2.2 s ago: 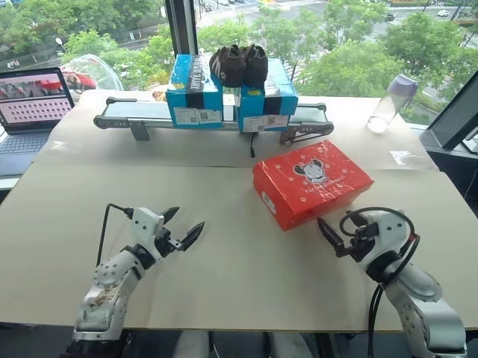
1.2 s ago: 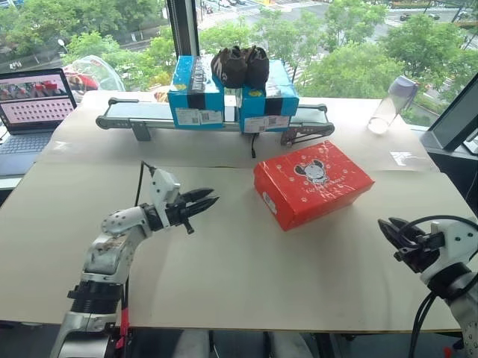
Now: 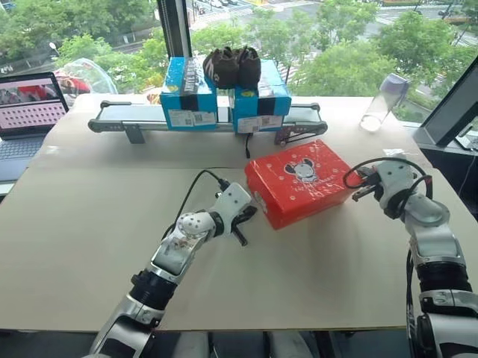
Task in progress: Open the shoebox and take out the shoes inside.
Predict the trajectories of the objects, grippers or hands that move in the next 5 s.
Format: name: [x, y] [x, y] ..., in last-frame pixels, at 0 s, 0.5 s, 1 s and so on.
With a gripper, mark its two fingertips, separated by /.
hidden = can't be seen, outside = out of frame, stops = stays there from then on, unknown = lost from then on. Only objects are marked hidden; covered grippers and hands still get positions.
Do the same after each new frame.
red shoebox: [301, 183] [272, 184] [238, 191] [217, 213] [213, 219] [213, 219] [213, 219] [208, 218] [201, 203] [198, 199] [197, 209]
left gripper: [255, 207]/[258, 210] [219, 195]/[221, 198] [189, 206]/[191, 209] [161, 230]/[162, 234] [147, 217]/[149, 221] [140, 194]/[145, 214] [138, 177]/[143, 218] [129, 182]/[133, 227] [122, 186]/[125, 234] [121, 187]/[125, 236] [122, 192]/[128, 240]
right gripper: [356, 172]/[358, 169] [324, 181]/[325, 178] [288, 191]/[289, 188] [273, 213]/[273, 210] [302, 211]/[303, 209] [307, 215]/[307, 213] [287, 237]/[287, 235] [269, 234]/[269, 231] [247, 171]/[247, 169] [242, 145]/[243, 142] [250, 171]/[249, 163]

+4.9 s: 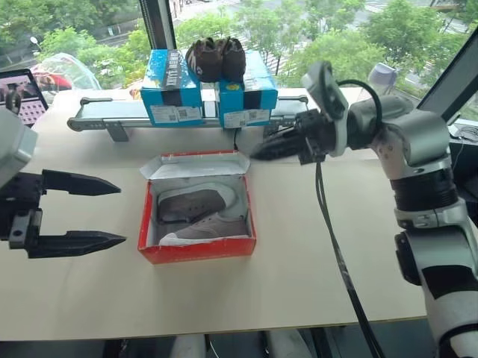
grey sneaker with white sole: [206, 230] [206, 230] [206, 230] [208, 230] [205, 206] [241, 171] [328, 171] [350, 193] stops
left gripper: [121, 191]/[126, 239] [128, 198]/[133, 245] [133, 197]/[140, 243] [131, 200]/[140, 245] [119, 200]/[129, 243] [110, 194]/[122, 235] [115, 184]/[127, 225] [106, 184]/[120, 222] [78, 188]/[97, 225] [61, 196]/[83, 232] [71, 202]/[95, 237]
right gripper: [250, 157]/[251, 154] [249, 227]/[240, 198] [241, 225]/[229, 202] [237, 239]/[226, 217] [228, 213]/[226, 201] [258, 177]/[260, 171] [339, 176]/[341, 171] [343, 185]/[352, 169] [274, 186]/[281, 160] [230, 198]/[233, 173] [221, 202]/[224, 177]

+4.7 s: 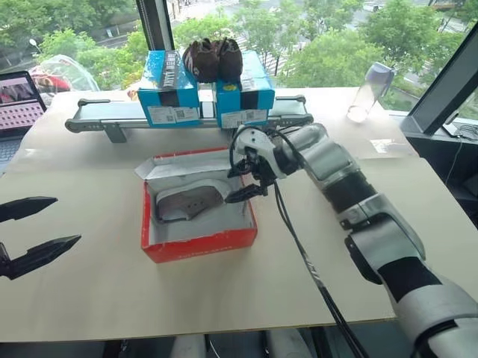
red shoebox: [199, 205] [200, 206] [201, 206] [200, 206] [189, 188] [158, 140] [155, 155] [153, 164] stops
grey sneaker with white sole: [194, 200] [194, 200] [195, 202] [194, 207] [190, 181] [194, 109] [240, 103] [271, 119] [282, 165] [304, 182] [301, 187]
left gripper: [58, 199]/[81, 236] [80, 204]/[104, 237] [96, 208]/[120, 238] [105, 206]/[129, 236] [109, 203]/[134, 232] [121, 202]/[142, 230] [123, 202]/[144, 230] [124, 203]/[144, 231] [124, 204]/[144, 232] [125, 203]/[145, 233] [106, 211]/[126, 242]
right gripper: [224, 201]/[227, 177] [219, 202]/[222, 177] [219, 208]/[221, 181] [219, 206]/[221, 187] [220, 175]/[224, 165] [238, 119]/[240, 114] [277, 117]/[279, 113] [298, 136]/[300, 131] [299, 181]/[301, 177] [315, 190]/[318, 186] [320, 196]/[321, 193]

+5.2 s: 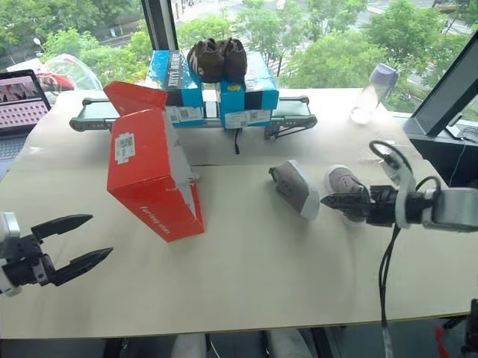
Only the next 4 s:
red shoebox: [153, 164] [153, 164] [153, 164] [153, 164] [153, 164] [112, 185] [90, 216] [87, 220] [96, 216]
grey sneaker with white sole: [295, 189] [295, 189] [303, 189] [314, 188] stops
left gripper: [93, 216]/[114, 248] [92, 215]/[113, 248] [91, 215]/[112, 248] [91, 213]/[113, 246] [78, 222]/[102, 258] [72, 233]/[97, 272] [79, 213]/[105, 250] [111, 167]/[138, 191] [153, 183]/[179, 204]
right gripper: [320, 201]/[321, 199] [284, 159]/[285, 157] [303, 192]/[304, 189] [325, 187]/[326, 185] [203, 159]/[204, 157] [88, 165]/[90, 163] [212, 136]/[213, 134] [300, 178]/[302, 175] [320, 192]/[321, 189]

